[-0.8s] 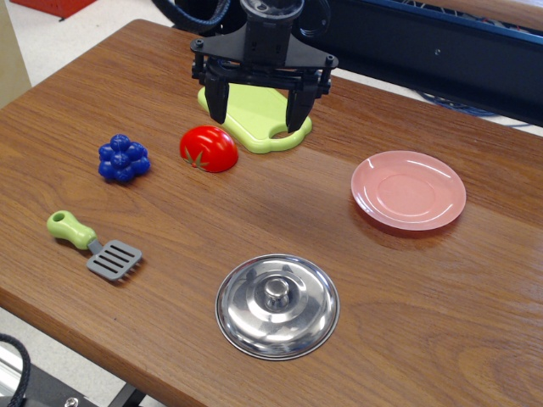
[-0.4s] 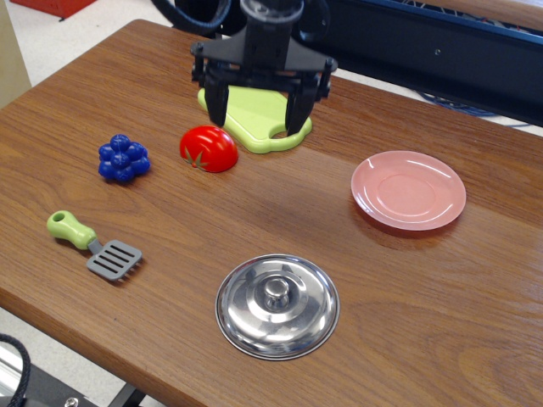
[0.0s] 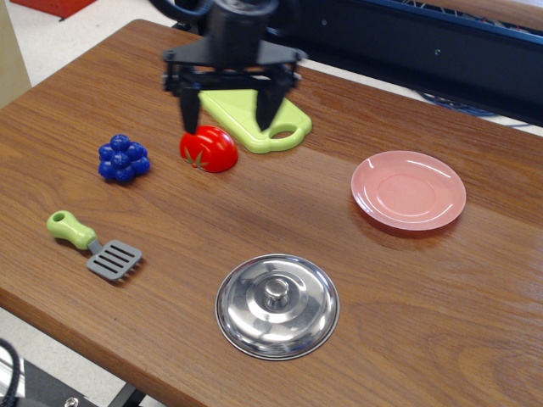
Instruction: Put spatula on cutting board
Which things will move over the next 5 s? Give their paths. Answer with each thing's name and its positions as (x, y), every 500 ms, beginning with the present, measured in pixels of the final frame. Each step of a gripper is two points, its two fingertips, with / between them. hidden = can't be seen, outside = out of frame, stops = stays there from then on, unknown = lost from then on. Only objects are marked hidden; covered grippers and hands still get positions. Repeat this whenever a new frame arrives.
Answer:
green-handled gray spatula: (94, 246) (94, 246) (94, 246) (94, 246) (94, 246) (94, 246) (95, 245) (123, 222) (183, 164) (220, 114) (242, 103)
black robot gripper: (191, 133)/(263, 130) (121, 172)/(186, 149) (80, 189)/(144, 159) (69, 218)/(134, 185) (59, 246)/(124, 212) (58, 254)/(116, 222) (60, 249)/(101, 225) (88, 226)/(120, 207) (149, 164)/(182, 150) (189, 116)/(219, 103) (211, 104)/(238, 91)

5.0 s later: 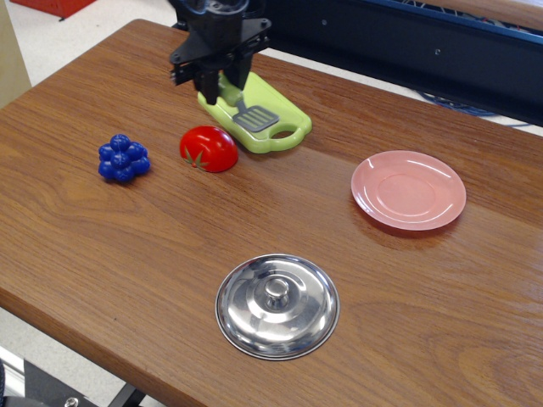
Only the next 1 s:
green-handled gray spatula: (242, 103) (249, 100) (258, 106)
black robot gripper: (211, 104)/(238, 91) (219, 101)/(245, 87) (227, 103)/(253, 90)

